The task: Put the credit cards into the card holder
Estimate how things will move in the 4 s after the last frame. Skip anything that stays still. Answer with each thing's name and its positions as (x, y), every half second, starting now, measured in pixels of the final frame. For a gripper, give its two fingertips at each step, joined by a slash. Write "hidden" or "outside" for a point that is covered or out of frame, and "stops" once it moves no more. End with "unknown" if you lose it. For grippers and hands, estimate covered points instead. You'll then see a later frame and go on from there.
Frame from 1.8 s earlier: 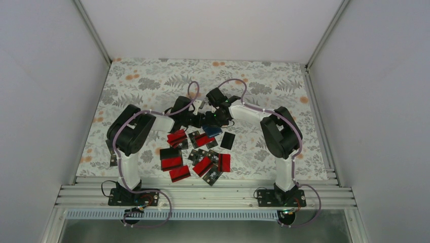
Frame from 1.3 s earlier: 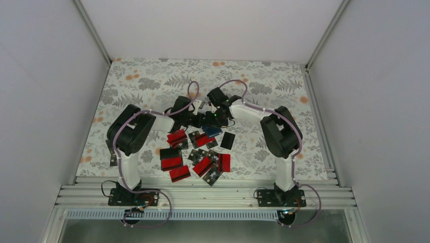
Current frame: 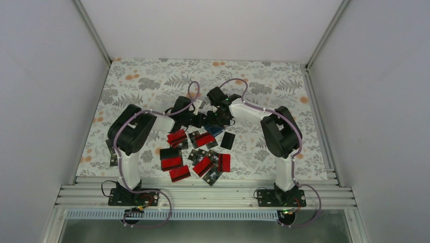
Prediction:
robot's left gripper: (208, 119)/(208, 119) (208, 119)/(208, 119) (208, 119)/(208, 119) (203, 118)/(206, 119) (183, 81)/(203, 85) (140, 70)/(166, 70) (129, 101)/(151, 100) (124, 105)/(146, 103) (126, 105)/(147, 104)
robot's right gripper: (212, 125)/(213, 125) (212, 125)/(213, 125) (213, 125)/(213, 125) (207, 116)/(216, 117) (227, 71)/(247, 73) (253, 60)/(276, 63) (267, 99)/(287, 103) (269, 103)/(289, 105) (264, 104)/(284, 104)

